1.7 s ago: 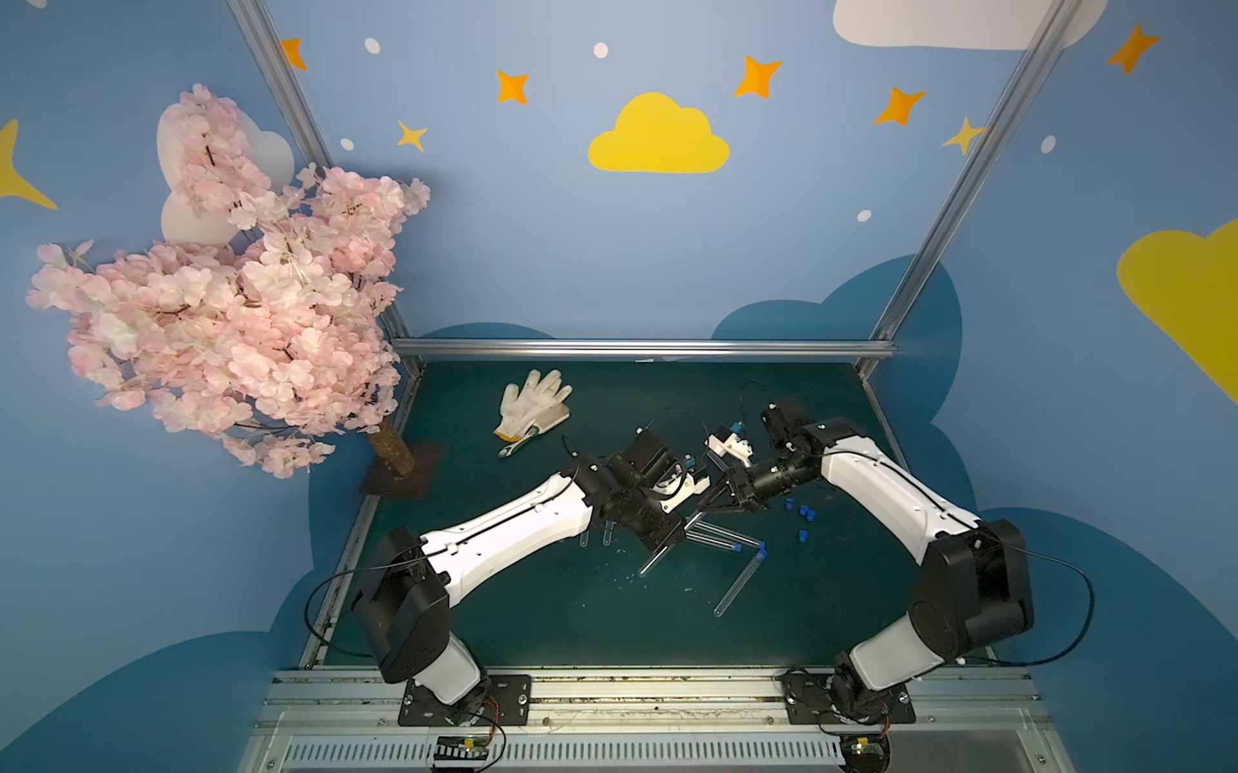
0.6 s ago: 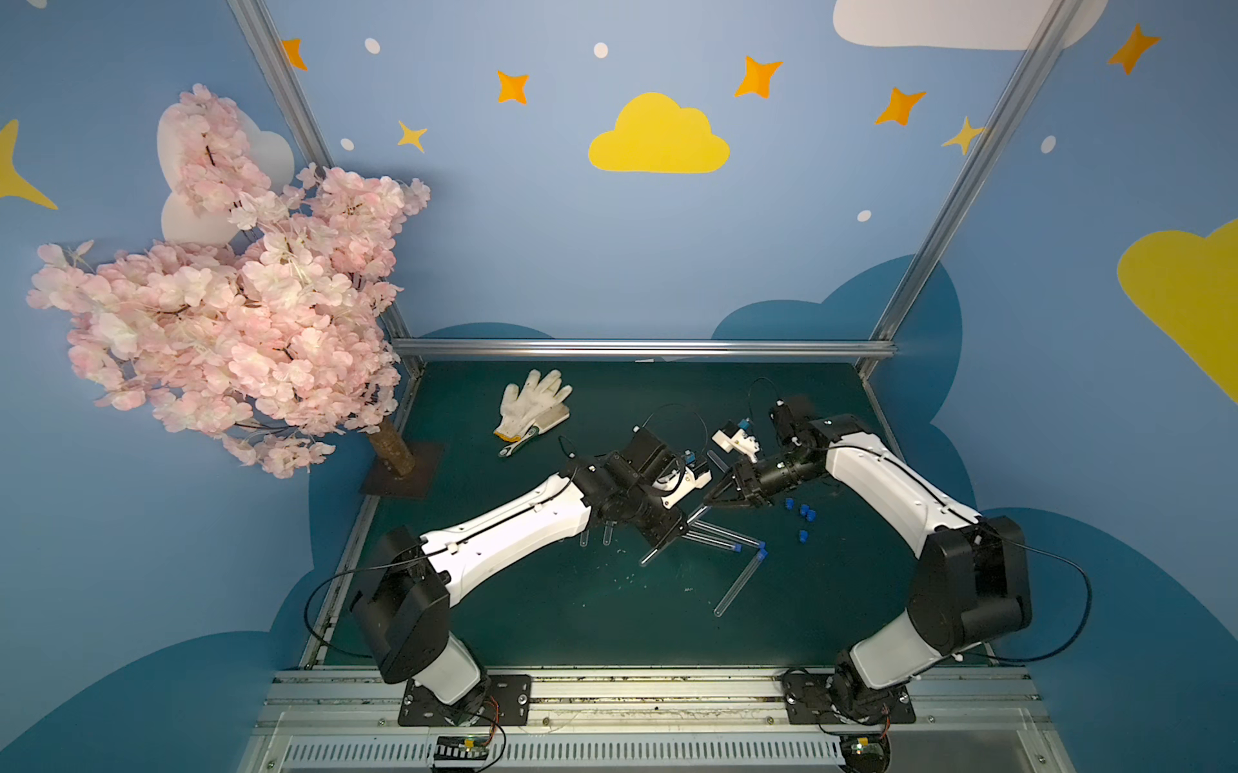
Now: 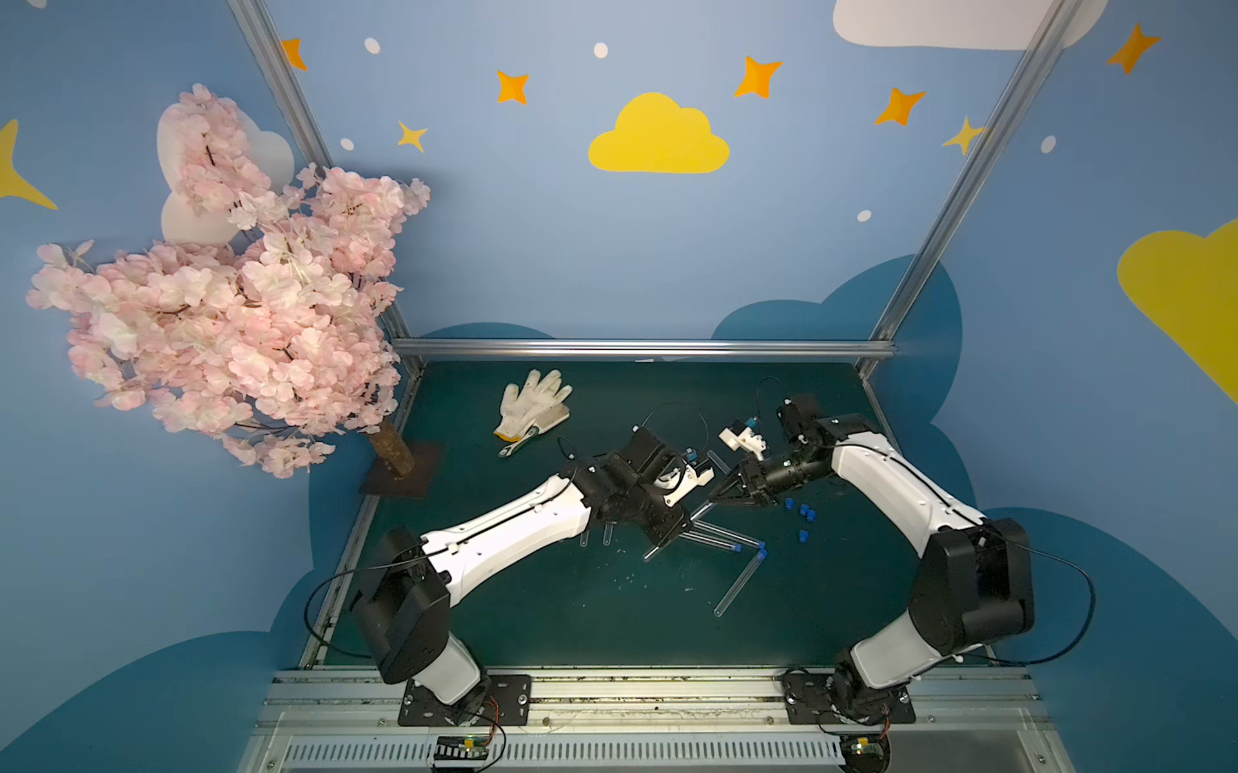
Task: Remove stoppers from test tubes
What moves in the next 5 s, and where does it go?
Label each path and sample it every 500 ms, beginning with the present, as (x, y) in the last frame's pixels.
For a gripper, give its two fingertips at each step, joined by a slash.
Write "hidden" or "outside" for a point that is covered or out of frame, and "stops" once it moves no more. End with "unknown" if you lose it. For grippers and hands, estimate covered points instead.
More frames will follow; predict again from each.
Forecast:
clear test tube: (677, 531) (648, 554) (645, 540) (652, 511) (638, 508) stops
blue stopper: (718, 497) (737, 484) (770, 487) (788, 494) (799, 504) (803, 514) (811, 526) stops
left gripper: (671, 530)/(679, 537) (647, 547)/(655, 555) (642, 537)/(650, 543) (648, 506)/(659, 508) (634, 501)/(646, 502) (634, 502)/(650, 504) (637, 499)/(658, 503) (641, 497)/(666, 502) (654, 494)/(678, 501) (669, 496)/(692, 504) (686, 516)/(707, 524)
right gripper: (714, 493)/(720, 501) (733, 480)/(737, 488) (766, 484)/(770, 491) (785, 490)/(788, 497) (797, 501)/(801, 508) (801, 510)/(805, 518) (808, 522)/(813, 530) (814, 532)/(820, 539) (814, 529)/(825, 540) (814, 520)/(829, 539) (802, 505)/(823, 528)

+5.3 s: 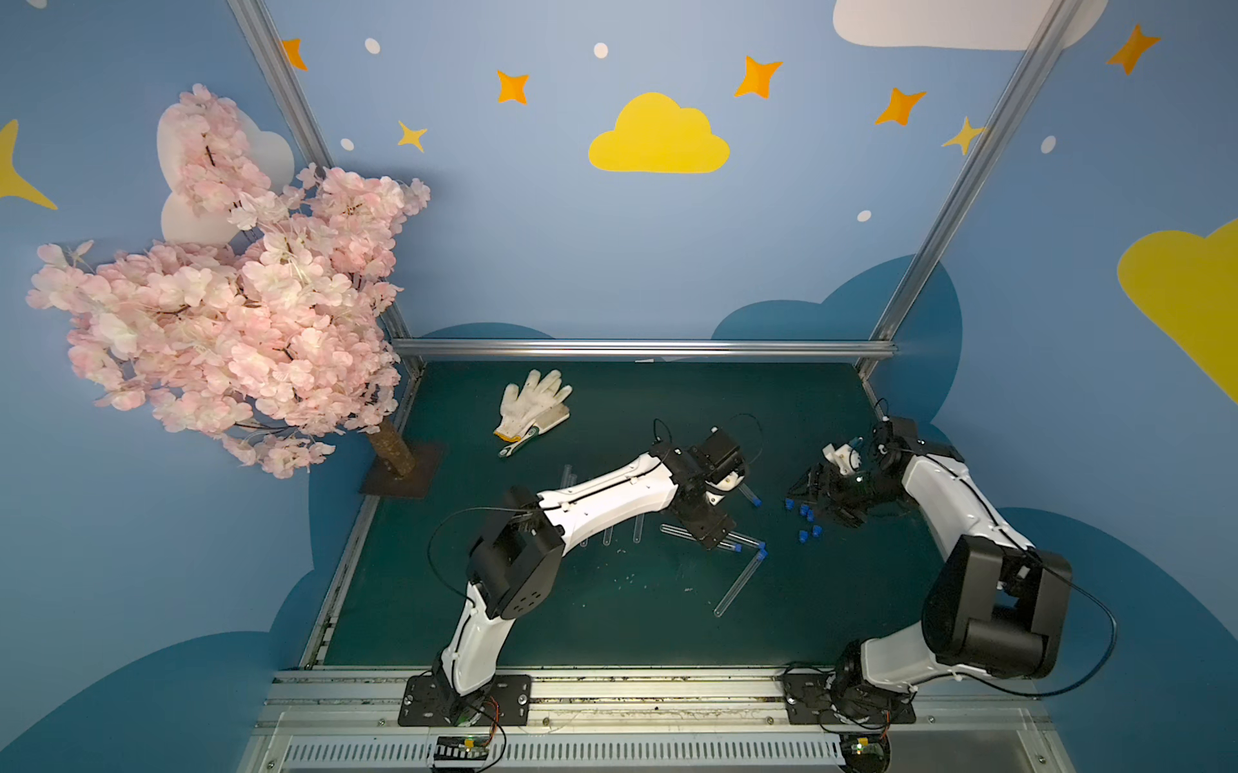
clear test tube: (737, 586) (737, 586) (737, 586) (737, 586) (737, 586) (732, 581) (715, 559) (693, 543) (670, 527) stops
blue stopper: (760, 555) (760, 555) (760, 555) hidden hidden hidden hidden hidden (691, 487) stops
left gripper: (698, 539)/(718, 549) (725, 574)/(743, 586) (729, 584)/(747, 595) (734, 583)/(755, 597) (737, 581)/(759, 599) (732, 575)/(752, 592) (714, 556)/(731, 567) (688, 544)/(701, 554) (661, 532)/(671, 540) stops
right gripper: (787, 495)/(811, 516) (791, 495)/(812, 518) (824, 495)/(836, 522) (833, 495)/(849, 526) (829, 495)/(849, 524) (832, 493)/(847, 522) (822, 488)/(830, 516) (776, 492)/(784, 514) (729, 496)/(738, 512) (712, 496)/(722, 509) (703, 495)/(712, 506)

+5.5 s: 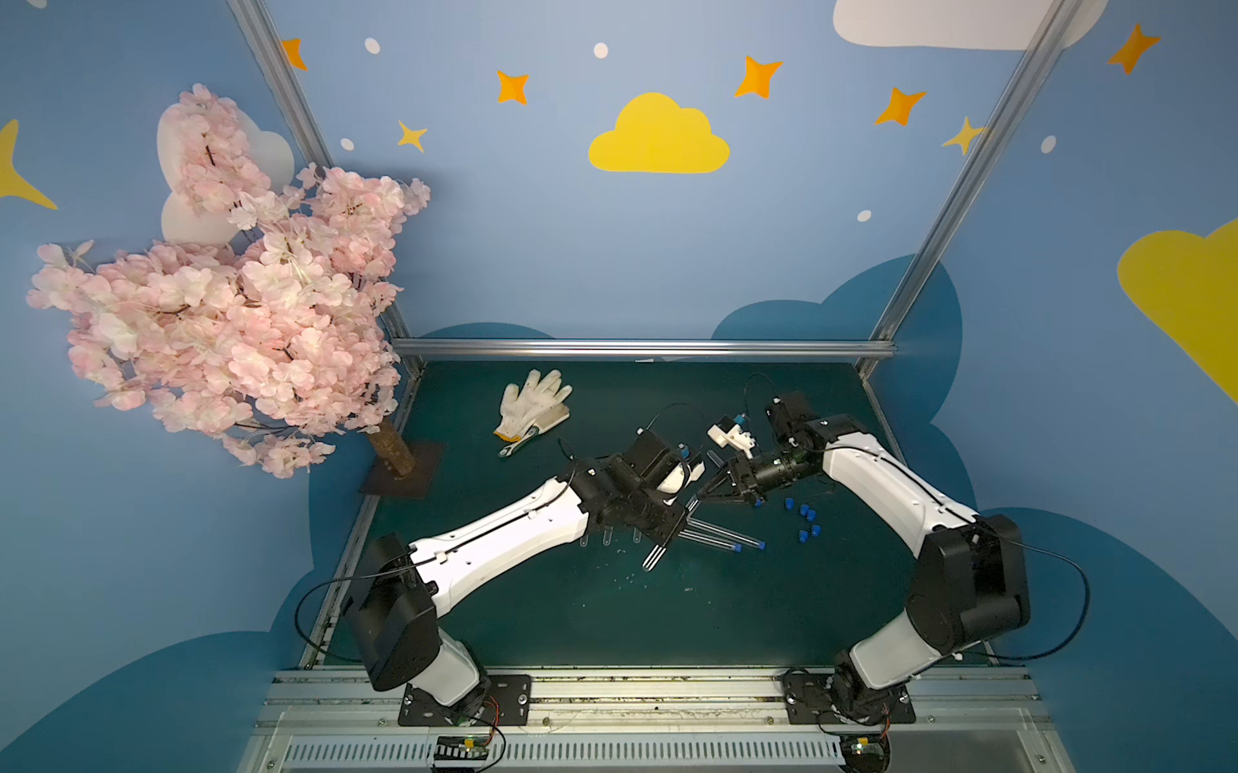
clear test tube: (671, 533) (671, 533) (670, 533) (669, 533) (670, 533) (673, 532) (675, 531) (669, 536) (641, 551) (637, 542) (632, 533)
blue stopper: (696, 499) (696, 499) (696, 499) (696, 499) (698, 498) (704, 496) (711, 494) (716, 492) (729, 491) (759, 513) (789, 535)
left gripper: (662, 537)/(671, 545) (662, 537)/(671, 545) (662, 537)/(671, 545) (661, 537)/(670, 545) (660, 537)/(669, 545) (661, 538)/(669, 546) (662, 539)/(669, 547) (656, 542)/(664, 550) (633, 553)/(643, 561) (628, 546)/(638, 553) (623, 539)/(632, 545)
right gripper: (694, 495)/(702, 502) (694, 495)/(701, 502) (694, 495)/(700, 502) (694, 495)/(700, 502) (696, 494)/(701, 502) (701, 492)/(707, 500) (707, 490)/(713, 498) (712, 488)/(717, 495) (726, 488)/(730, 495) (756, 509)/(761, 516) (785, 531)/(793, 537)

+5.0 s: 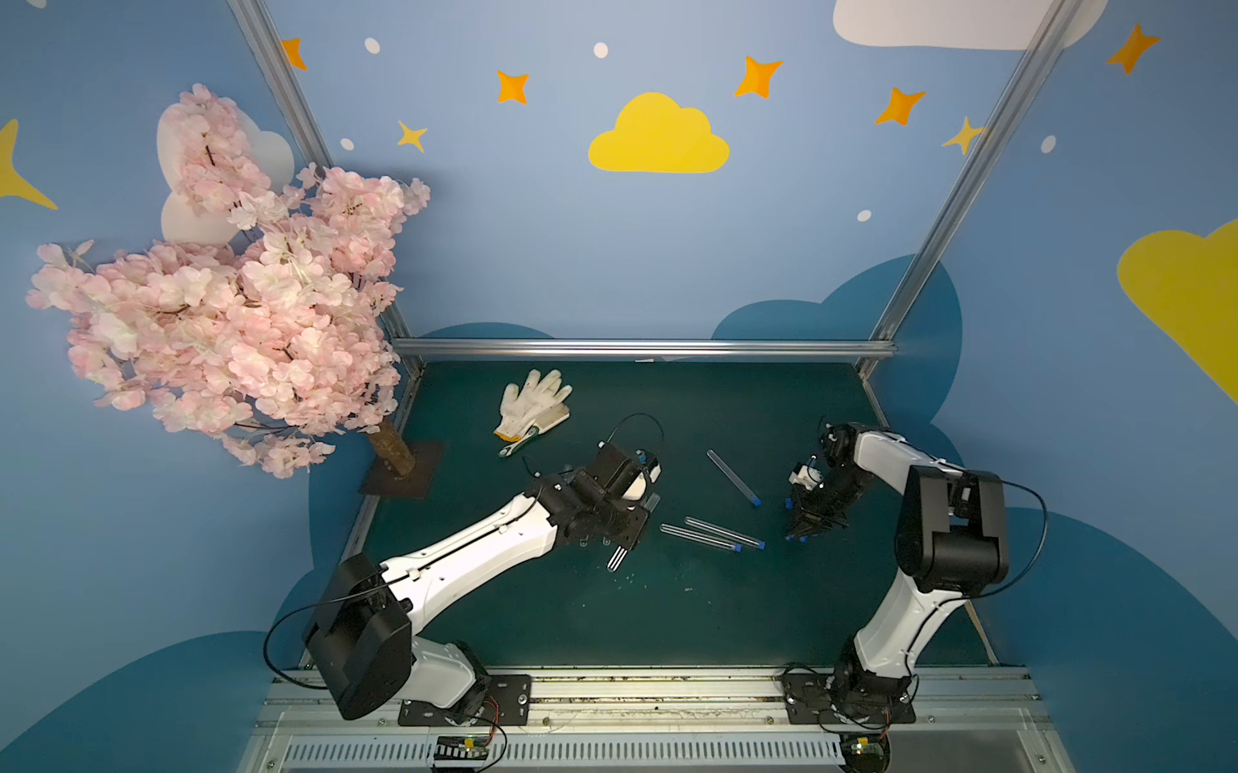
clear test tube: (632, 533) (627, 526) (609, 508) (561, 496) (542, 492) stops
left gripper: (623, 539)/(632, 545) (617, 533)/(629, 539) (600, 516)/(611, 520) (554, 494)/(566, 496) (535, 486)/(551, 488) (534, 487)/(556, 490) (576, 492)/(597, 497) (633, 518)/(649, 525) (670, 536)/(678, 546) (686, 540)/(683, 555) (688, 547)/(684, 558)
right gripper: (785, 531)/(793, 537) (785, 533)/(793, 539) (778, 522)/(793, 530) (726, 505)/(735, 514) (705, 490)/(710, 502) (704, 476)/(707, 491) (732, 470)/(737, 484) (750, 477)/(756, 489) (764, 485)/(774, 497) (772, 487)/(788, 500) (776, 484)/(792, 498)

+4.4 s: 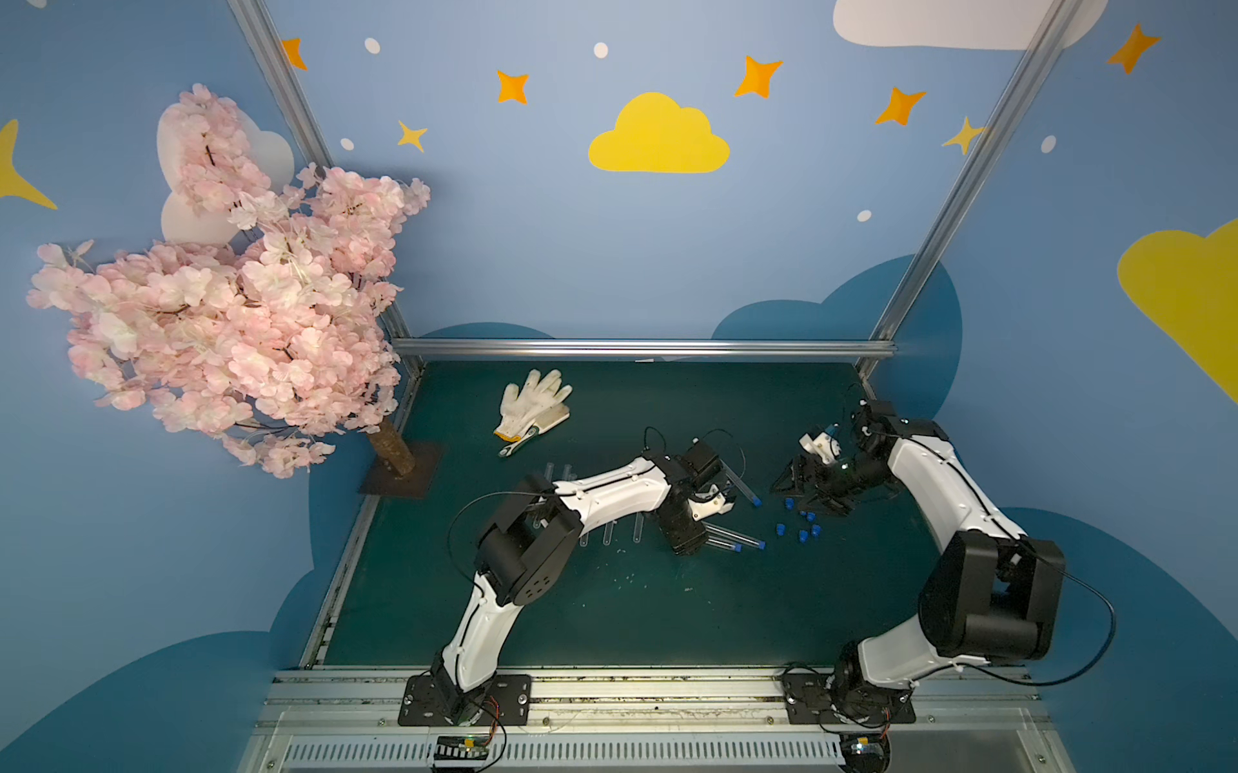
clear test tube: (698, 537) (698, 549) (698, 560) (699, 568) (700, 575) (700, 580) (700, 580) (699, 580) (694, 580) (680, 547) (664, 522)
blue stopper: (737, 547) (735, 558) (737, 570) (738, 574) (740, 578) (740, 577) (739, 572) (736, 569) (729, 563) (713, 519) (693, 487)
left gripper: (685, 539)/(683, 555) (689, 545)/(685, 557) (687, 555)/(683, 566) (691, 564)/(689, 575) (696, 572)/(695, 584) (698, 578)/(699, 590) (697, 578)/(701, 591) (697, 578)/(701, 591) (690, 578)/(696, 588) (667, 552)/(674, 561) (648, 533)/(656, 541)
right gripper: (772, 487)/(787, 501) (774, 485)/(789, 499) (787, 479)/(801, 497) (794, 479)/(808, 498) (801, 478)/(814, 500) (805, 478)/(819, 501) (808, 480)/(821, 503) (812, 481)/(826, 504) (811, 480)/(824, 504) (794, 480)/(807, 504) (746, 489)/(758, 507)

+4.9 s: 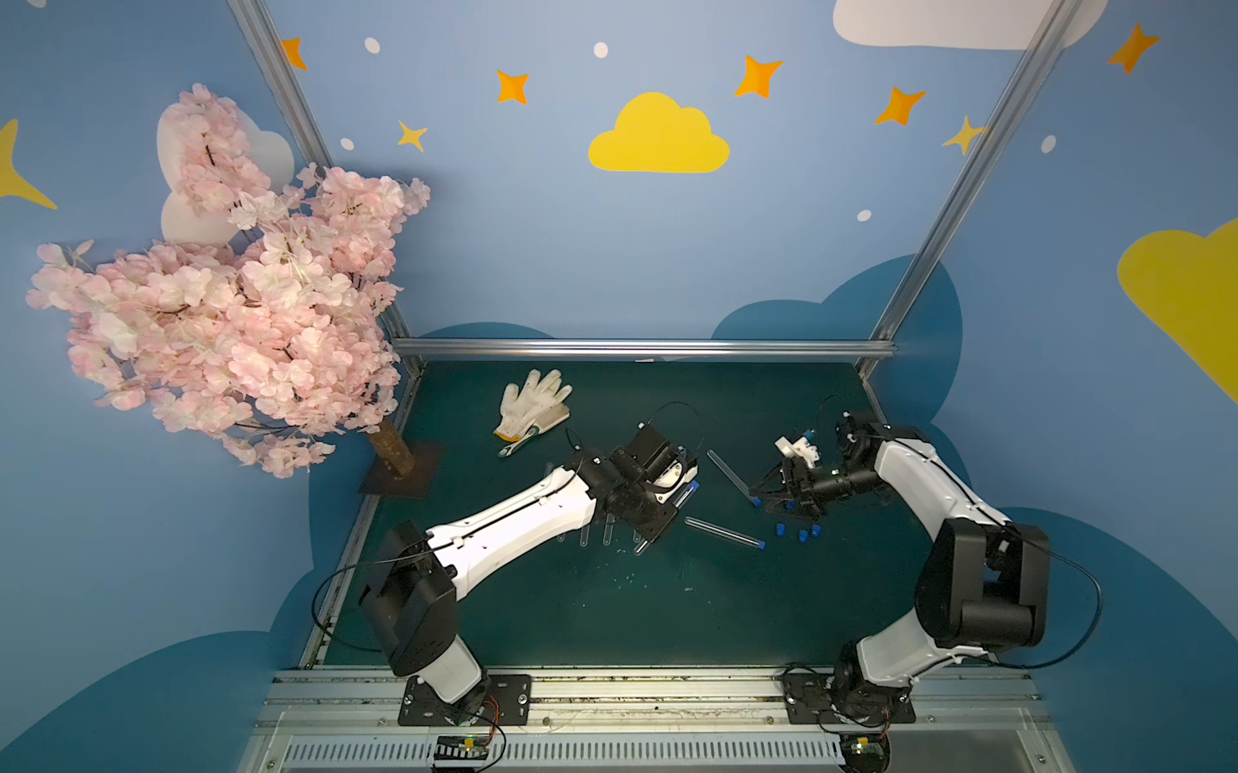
clear test tube: (663, 522) (667, 522) (669, 524) (669, 526) (669, 527) (670, 528) (671, 529) (673, 529) (660, 540) stops
blue stopper: (693, 487) (696, 487) (699, 491) (700, 493) (700, 494) (702, 494) (705, 494) (709, 493) (725, 499) (750, 514) (766, 528)
right gripper: (752, 489)/(764, 508) (722, 489)/(731, 504) (708, 489)/(717, 501) (699, 489)/(705, 497) (698, 490)/(704, 498) (699, 491)/(705, 498) (702, 490)/(708, 498) (705, 489)/(711, 497) (721, 495)/(727, 503) (746, 510)/(752, 518) (762, 524)/(768, 531)

